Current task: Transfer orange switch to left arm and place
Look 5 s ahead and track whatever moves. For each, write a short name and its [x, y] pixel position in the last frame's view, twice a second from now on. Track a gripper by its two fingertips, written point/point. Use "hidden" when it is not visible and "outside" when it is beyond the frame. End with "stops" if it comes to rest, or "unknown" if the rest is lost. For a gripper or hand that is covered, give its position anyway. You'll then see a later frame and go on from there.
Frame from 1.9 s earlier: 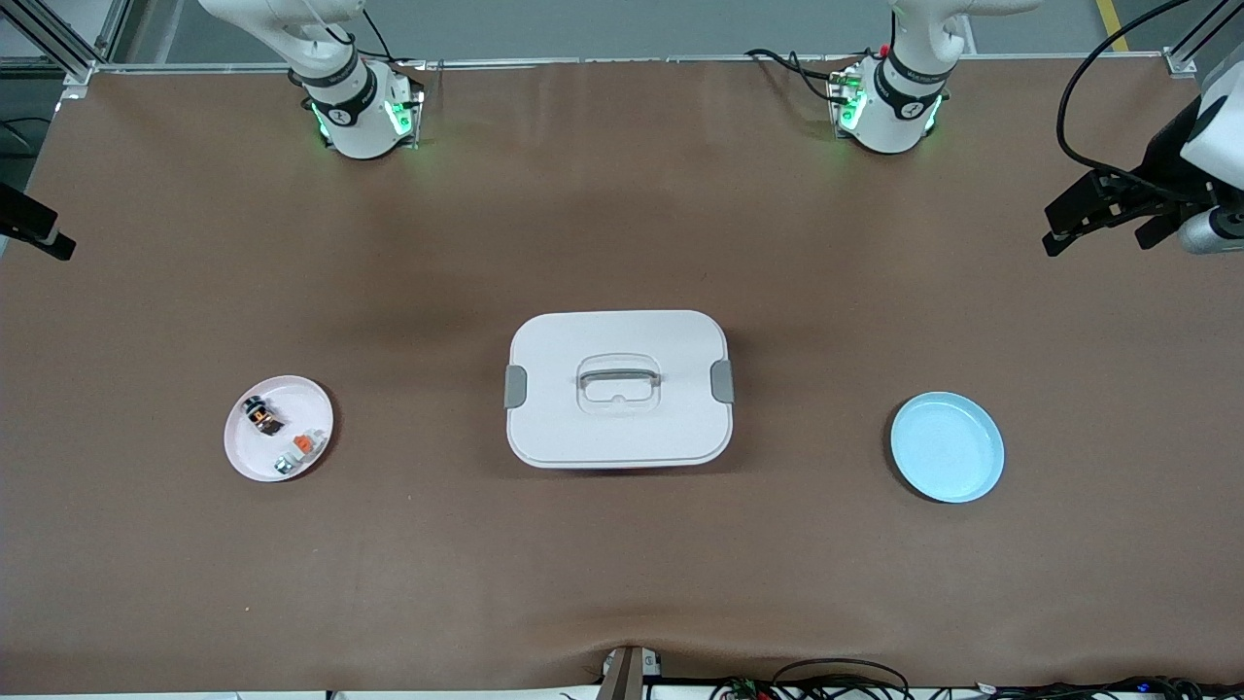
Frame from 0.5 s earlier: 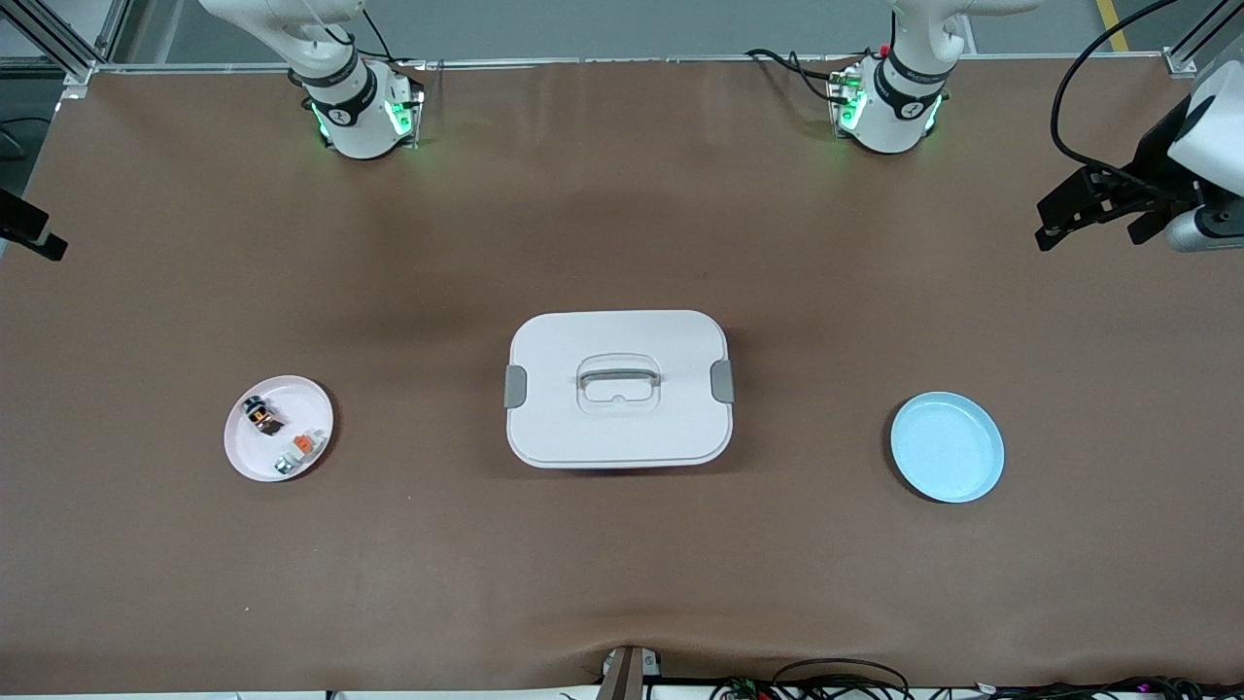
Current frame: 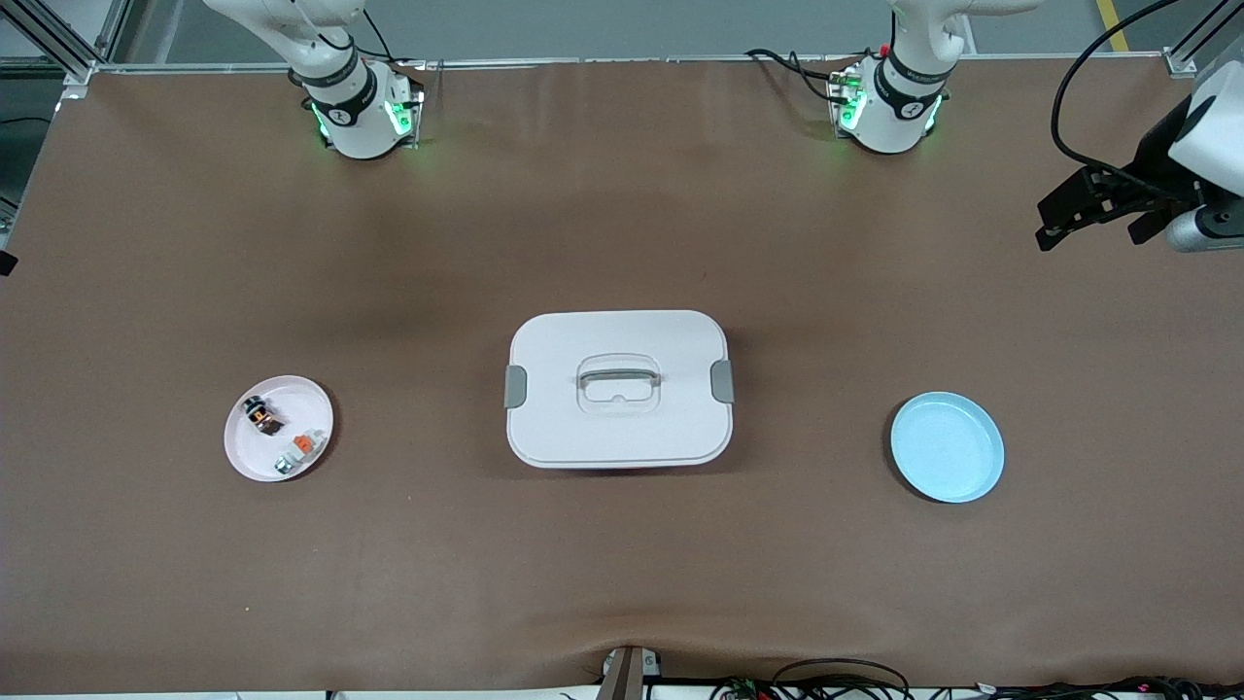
robot's left gripper: [1045, 242]/[1130, 235] [1049, 242]/[1135, 234] [1054, 241]/[1141, 234] [1056, 241]/[1142, 233] [1056, 241]/[1143, 233] [1069, 241]/[1156, 232] [1083, 238]/[1172, 228] [1112, 235]/[1200, 224] [1071, 268]/[1153, 259] [994, 300]/[1073, 298] [930, 286]/[1010, 293]
robot's right gripper: outside/[11, 269] outside/[40, 325] [45, 326]/[92, 355] [96, 364]/[133, 398] [158, 394]/[187, 434] [209, 407]/[235, 446] [220, 401]/[248, 437] [228, 399]/[256, 434] [231, 399]/[260, 432] [242, 396]/[271, 428] [244, 395]/[273, 428]

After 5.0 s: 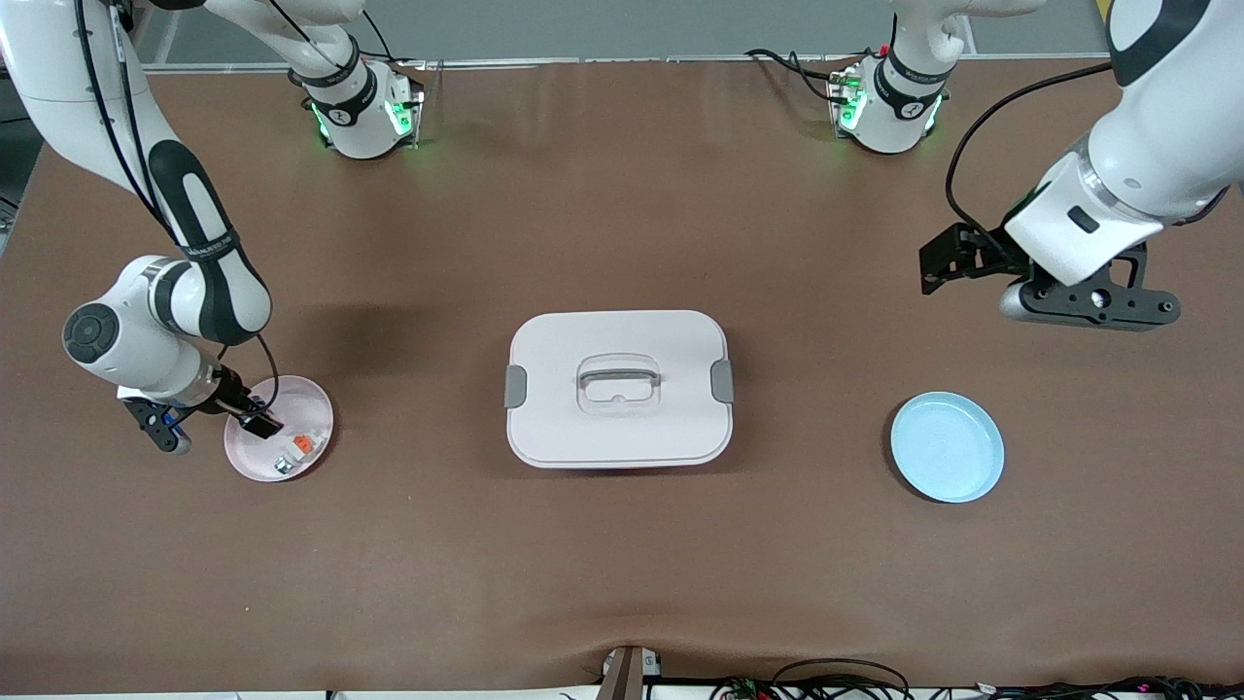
black and orange switch: [262, 416] [262, 416] [262, 416] [262, 416] [262, 416] [262, 416] [259, 412] [277, 405] [369, 392] [443, 382] [505, 361]
robot's left gripper: [928, 285]/[1008, 292] [939, 263]/[1022, 271] [943, 269]/[1027, 276] [952, 271]/[1037, 277] [944, 266]/[1029, 274] [930, 261]/[1014, 270] [943, 264]/[1027, 270] [972, 259]/[1056, 259] [1000, 248]/[1085, 245] [999, 246]/[1084, 243] [923, 239]/[1002, 246]
robot's right gripper: [244, 395]/[273, 428] [244, 395]/[273, 428] [243, 396]/[273, 428] [245, 395]/[274, 427] [254, 399]/[276, 423] [254, 399]/[277, 422] [249, 393]/[274, 417] [267, 381]/[290, 409] [360, 364]/[378, 398] [442, 352]/[455, 392] [519, 325]/[526, 371]

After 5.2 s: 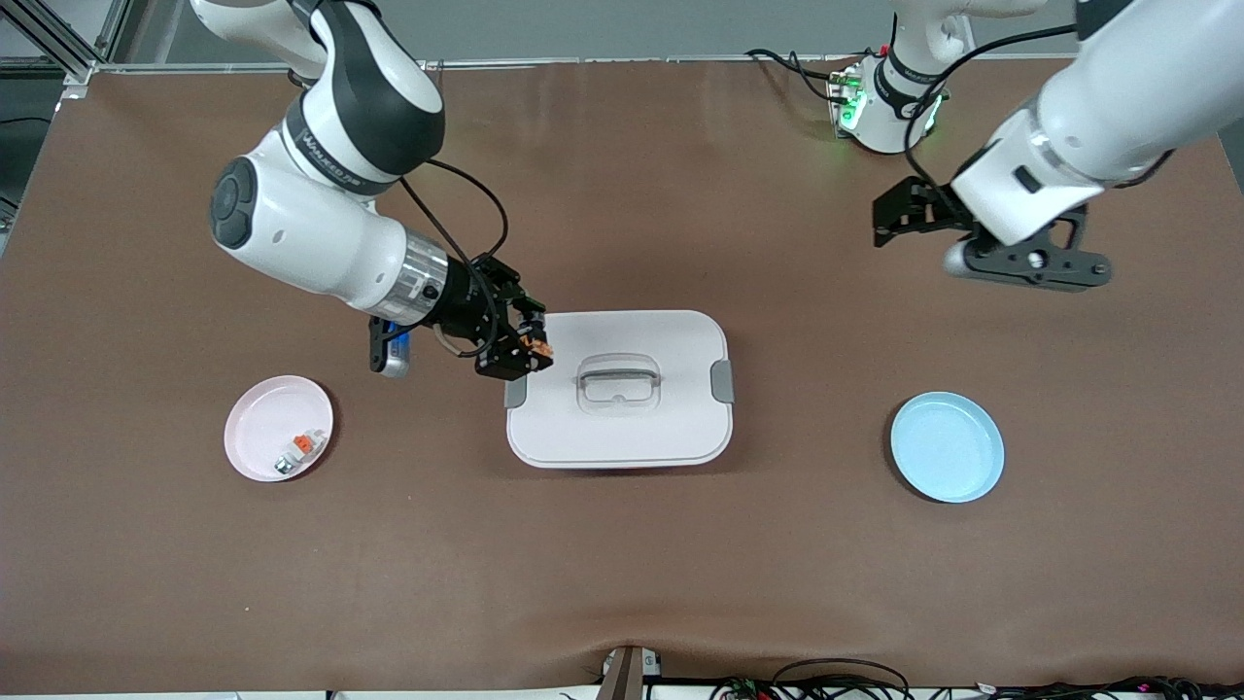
black and orange switch: [535, 350] [587, 333] [626, 325] [664, 331] [674, 329] [684, 324] [692, 321] [701, 321] [713, 323] [728, 327] [761, 334]
robot's left gripper: [878, 237]/[955, 247] [790, 265]/[855, 275] [739, 310]/[791, 310] [694, 299]/[747, 311] [691, 295]/[740, 313] [685, 294]/[732, 311] [672, 295]/[719, 312] [666, 305]/[692, 313] [668, 307]/[686, 313] [688, 319]/[688, 319] [700, 320]/[700, 320]
robot's right gripper: [543, 314]/[549, 361] [594, 295]/[599, 344] [637, 290]/[638, 341] [677, 296]/[675, 347] [686, 294]/[683, 346] [695, 288]/[691, 341] [707, 287]/[703, 340] [713, 285]/[708, 338] [716, 284]/[710, 338] stops

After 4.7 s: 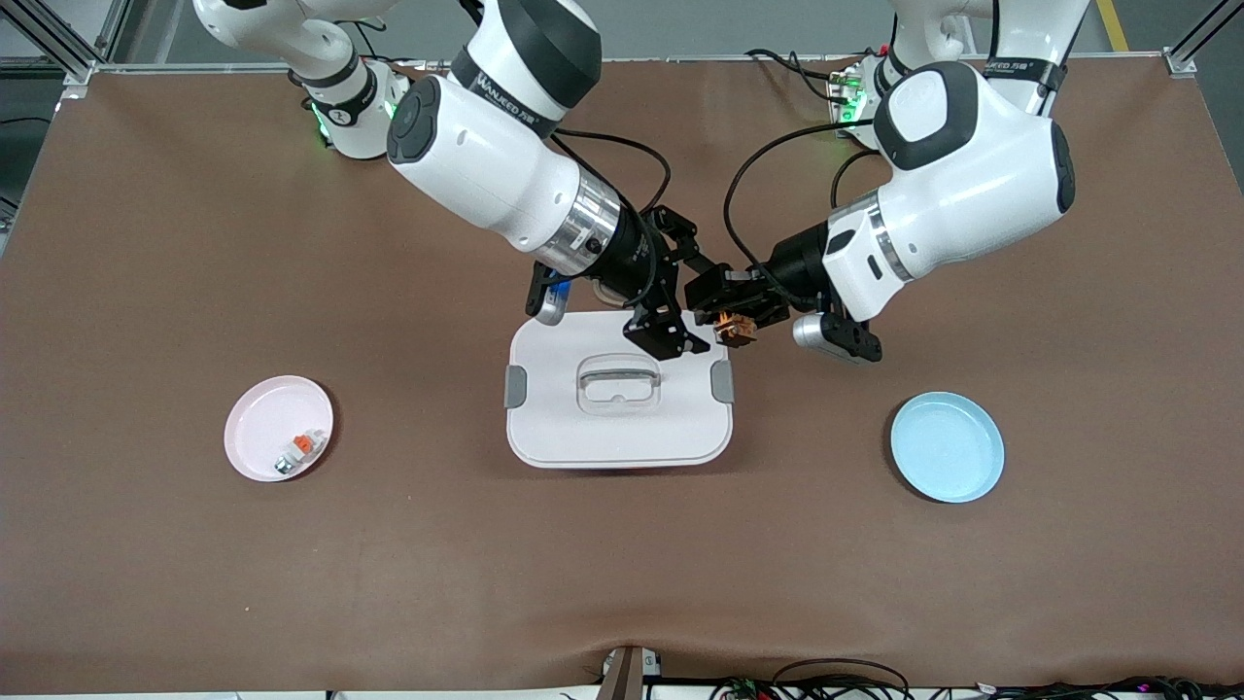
black and orange switch: [735, 329] [785, 338] [906, 360] [964, 396] [982, 435] [971, 446] stops
robot's left gripper: [690, 319]/[690, 319] [739, 326]/[739, 326] [866, 349]/[866, 349] [936, 380]/[936, 380] [967, 423]/[967, 423] [956, 438]/[975, 436] [949, 440]/[1001, 435] [1006, 429]/[1069, 423] [1084, 375]/[1165, 367] [1090, 307]/[1182, 300] [1076, 253]/[1166, 245]
robot's right gripper: [713, 275]/[705, 346] [712, 275]/[705, 346] [691, 287]/[693, 353] [640, 302]/[665, 358] [535, 332]/[586, 368] [441, 352]/[499, 378] [349, 373]/[413, 390] [269, 395]/[342, 405] [156, 384]/[234, 384] [59, 360]/[143, 359] outside/[82, 353]

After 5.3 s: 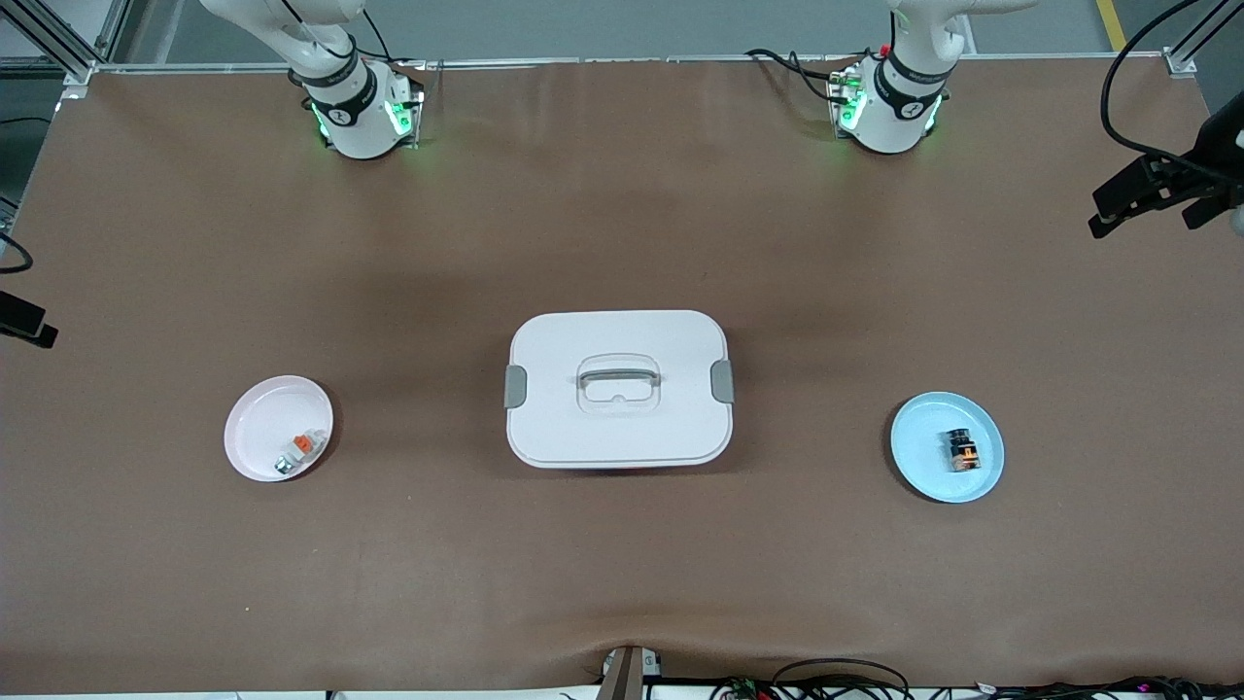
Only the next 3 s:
robot's left gripper: [1098, 229]/[1186, 219] [1073, 219]/[1162, 213] [1072, 206]/[1160, 200] [1060, 194]/[1149, 191] [1097, 148]/[1191, 142] [1077, 175]/[1166, 168] [1064, 192]/[1152, 187]
robot's right gripper: outside/[51, 340] outside/[64, 328] outside/[67, 286] outside/[69, 247] [14, 242]/[92, 242] [27, 233]/[104, 233] [25, 231]/[103, 232]

